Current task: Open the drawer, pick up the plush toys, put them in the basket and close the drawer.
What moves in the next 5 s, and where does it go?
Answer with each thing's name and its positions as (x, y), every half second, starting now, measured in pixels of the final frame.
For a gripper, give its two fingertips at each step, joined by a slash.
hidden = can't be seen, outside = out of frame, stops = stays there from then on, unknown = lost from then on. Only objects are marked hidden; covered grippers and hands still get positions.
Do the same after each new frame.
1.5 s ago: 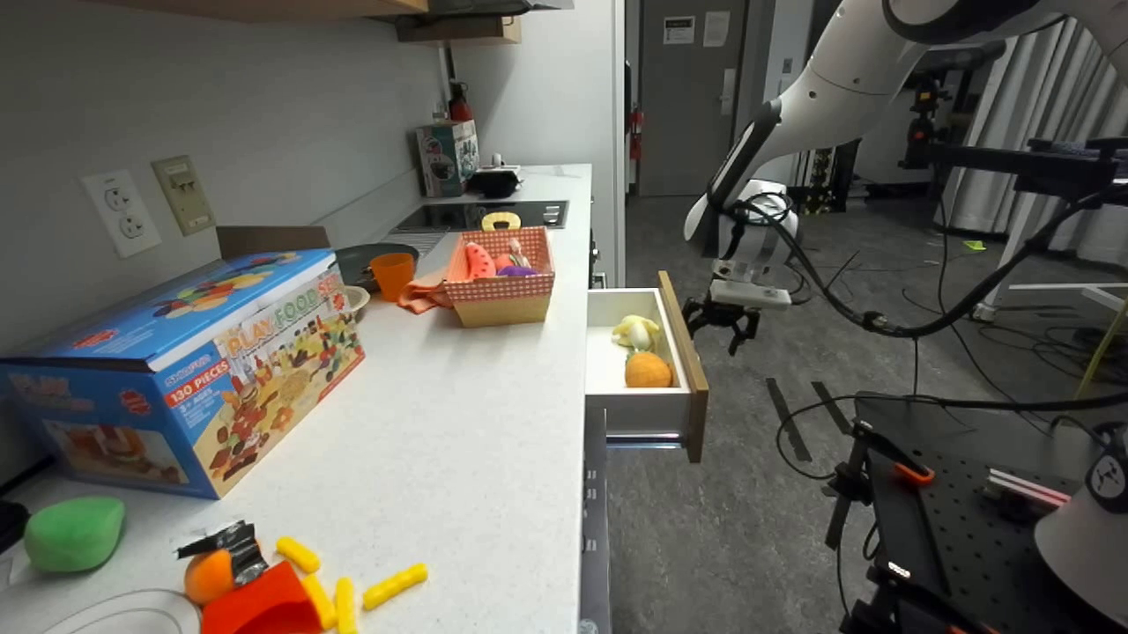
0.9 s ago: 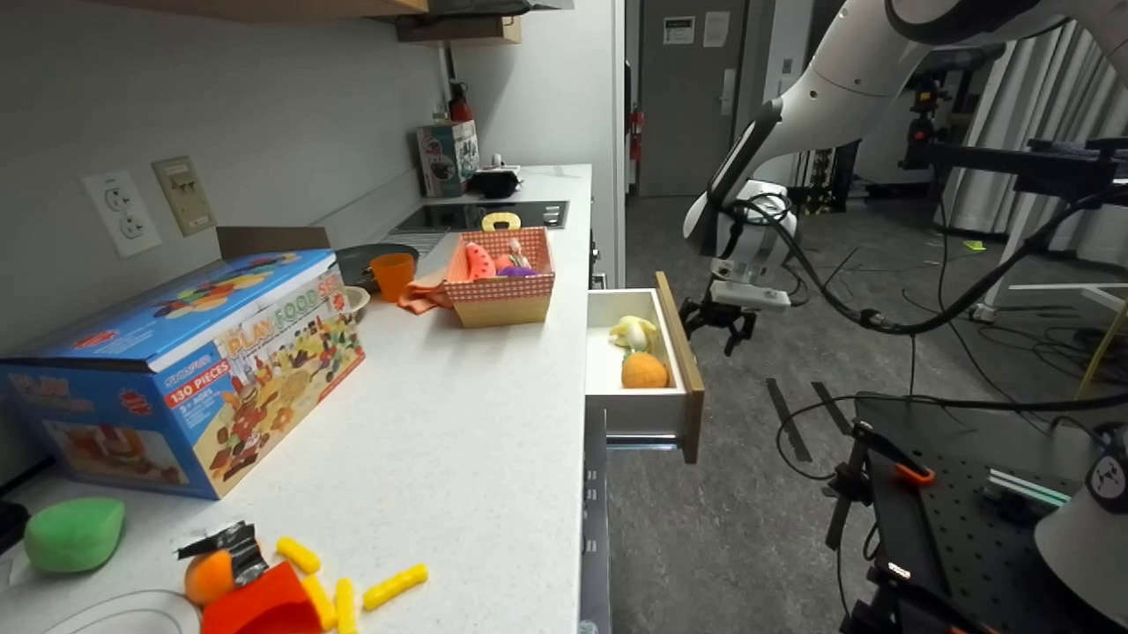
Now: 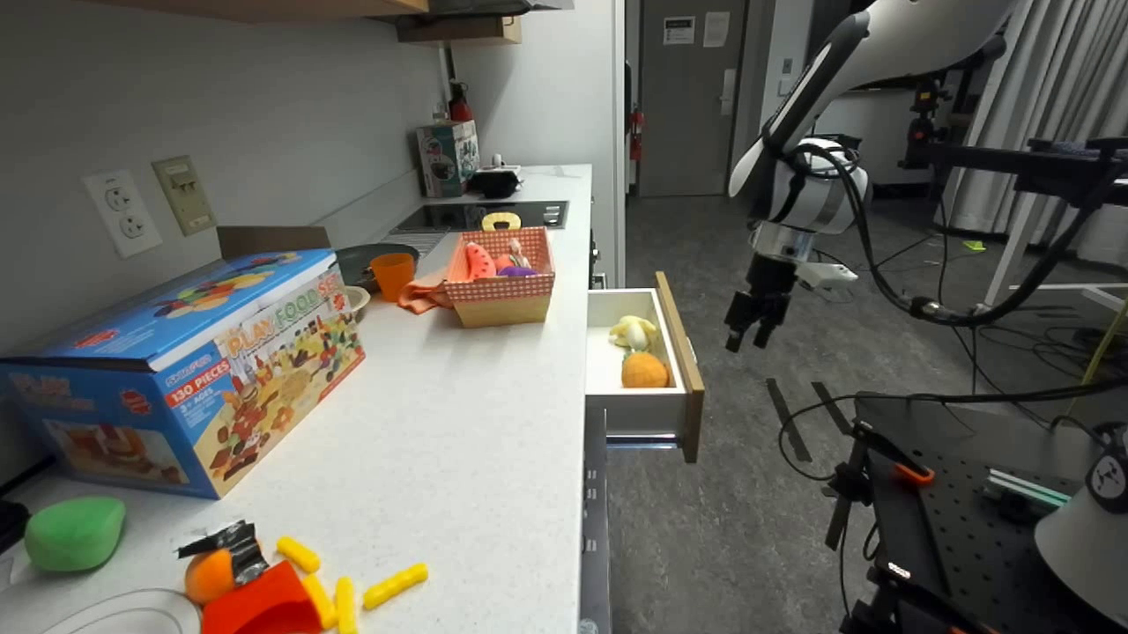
white drawer with wooden front: (622, 363) (622, 363) (622, 363) (622, 363) (622, 363) (622, 363) (624, 363) (633, 363) (660, 363) (679, 363) (680, 363)
orange plush pineapple: (643, 368) (643, 368) (643, 368) (643, 368) (643, 368) (643, 368) (645, 368) (656, 368) (684, 368) (703, 368) (705, 368)
yellow plush banana: (633, 333) (633, 333) (633, 333) (633, 333) (633, 333) (633, 333) (634, 333) (643, 333) (669, 333) (686, 333) (687, 333)
gripper: (758, 345)/(733, 349) (763, 348)/(742, 359) (727, 301)/(708, 316) (666, 272)/(656, 294) (660, 284)/(651, 307) (649, 297)/(645, 325) (652, 323)/(649, 350) (672, 326)/(669, 353) (711, 319)/(711, 347) (689, 321)/(686, 348) (689, 340)/(685, 366)

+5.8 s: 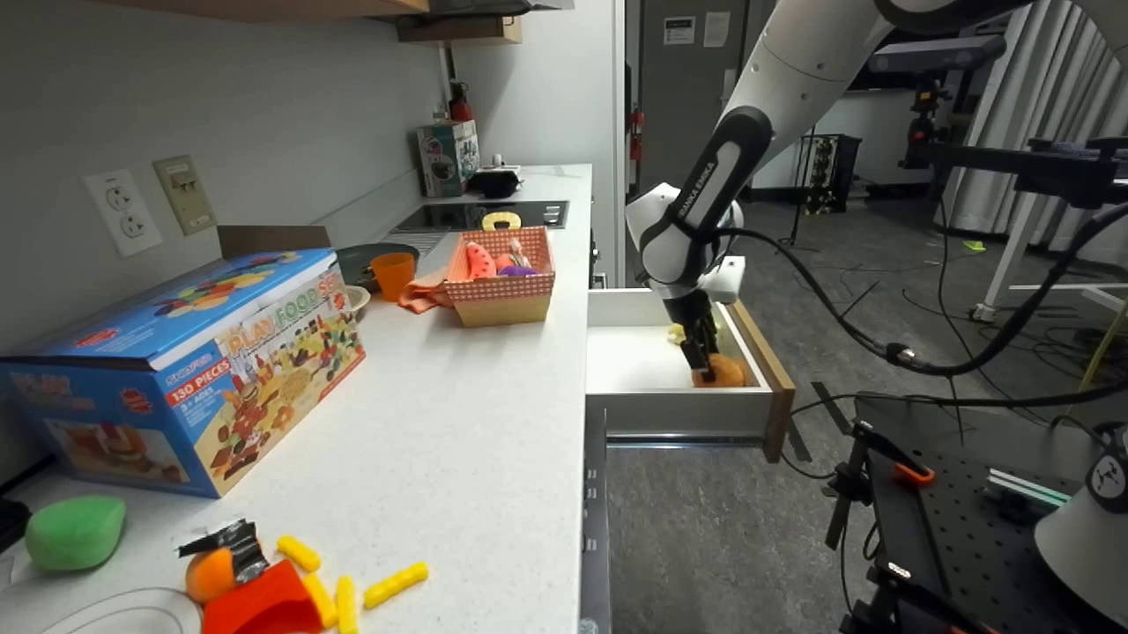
orange plush pineapple: (716, 370) (699, 363) (657, 284) (581, 191) (561, 183) (541, 185) (523, 206) (520, 229) (522, 237) stops
gripper: (715, 358)/(710, 377) (694, 359)/(693, 364) (653, 275)/(652, 279) (580, 179)/(579, 183) (566, 170)/(564, 174) (542, 172)/(539, 175) (516, 198)/(513, 202) (521, 175)/(504, 191) (569, 148)/(548, 175) (629, 192)/(610, 221) (634, 199)/(614, 228)

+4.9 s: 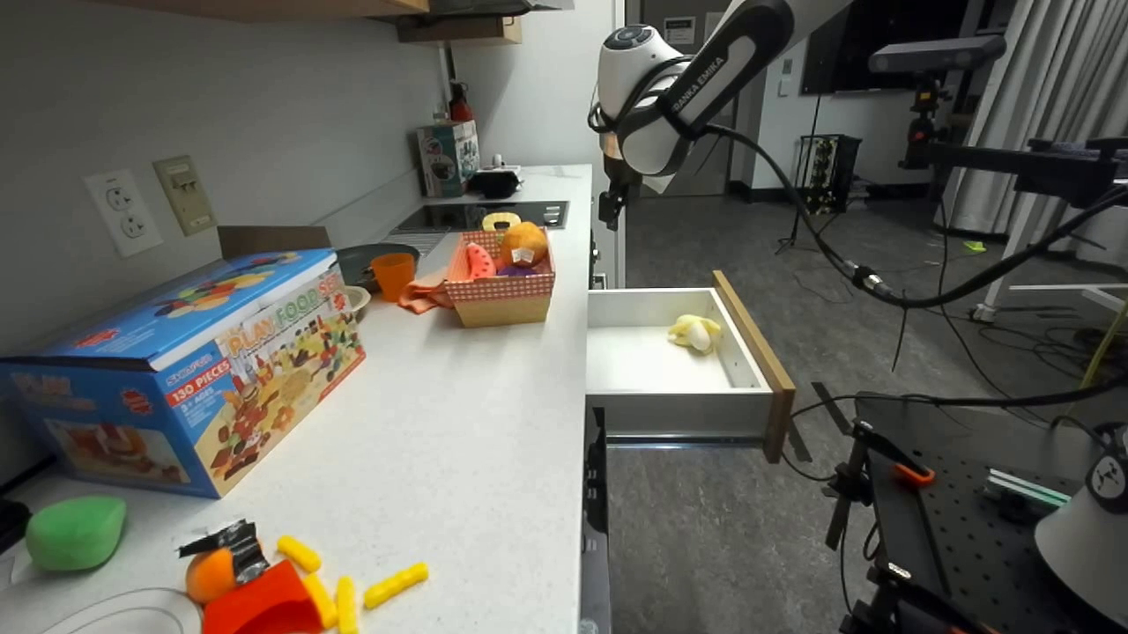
yellow plush banana: (694, 333) (694, 333) (694, 333) (694, 333) (694, 333) (695, 333) (696, 333) (697, 321) (690, 281) (673, 249) (628, 223)
gripper: (632, 196)/(612, 225) (660, 236)/(642, 265) (686, 273)/(668, 303) (701, 291)/(682, 319) (698, 294)/(680, 323) (701, 299)/(682, 328) (710, 321)/(694, 347) (705, 325)/(698, 335) (699, 282)/(695, 286) (666, 240)/(663, 244) (663, 241)/(660, 244)

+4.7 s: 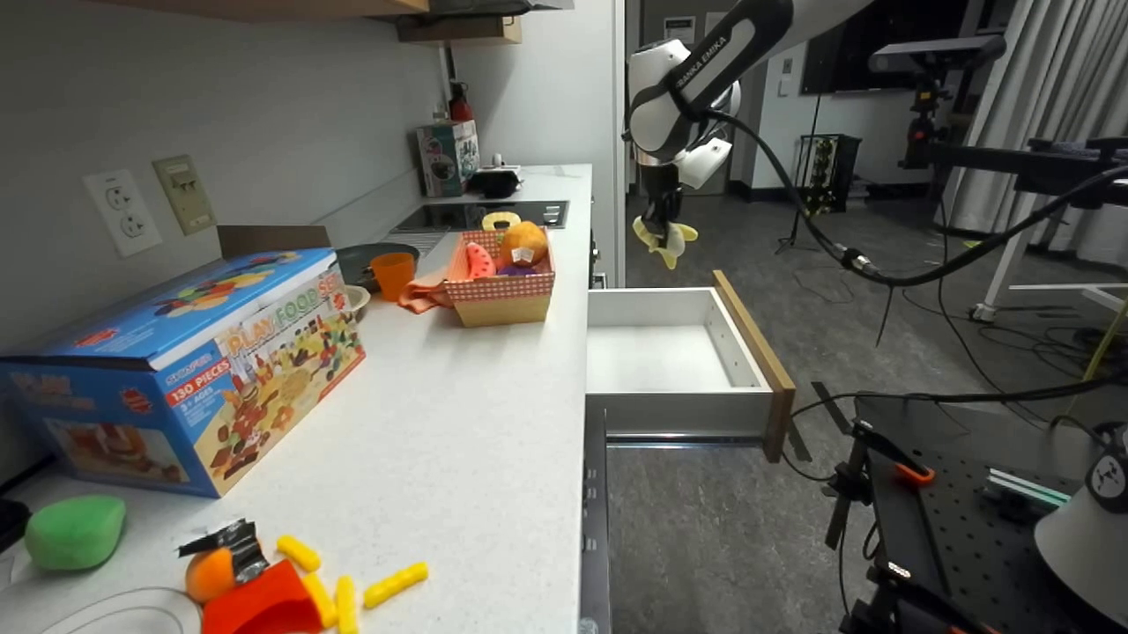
yellow plush banana: (665, 240) (596, 208) (544, 189) (516, 190) (483, 231) (469, 262) stops
gripper: (667, 240)/(664, 244) (622, 226)/(618, 229) (527, 183)/(523, 185) (505, 196)/(500, 199) (513, 188)/(493, 199) (551, 170)/(529, 186) (644, 210)/(628, 231) (683, 251)/(667, 272) (684, 251)/(668, 273) (722, 246)/(711, 272) (744, 270)/(739, 294)

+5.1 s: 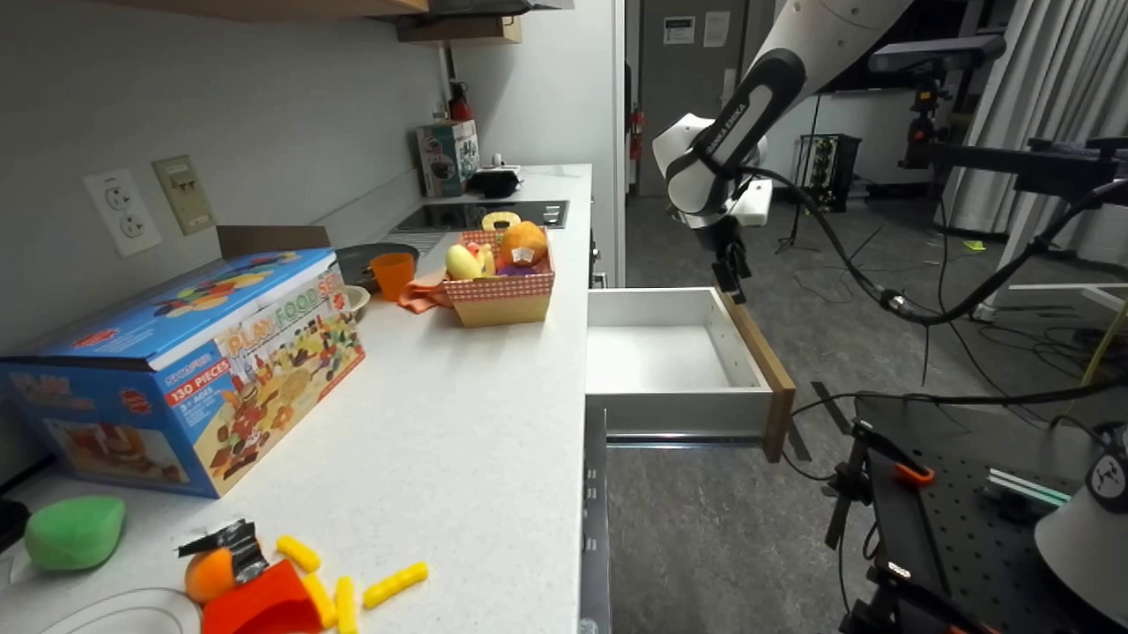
white drawer with wooden front: (689, 363) (689, 363) (689, 363) (670, 363) (651, 363) (631, 363) (605, 363) (579, 363) (557, 363) stops
gripper: (746, 274)/(741, 299) (756, 291)/(755, 317) (757, 281)/(759, 307) (755, 294)/(762, 317) (744, 310)/(753, 326) (699, 313)/(701, 330) (639, 302)/(635, 322) (608, 267)/(598, 286) (619, 201)/(607, 218) (643, 177)/(634, 193) (644, 179)/(635, 195)

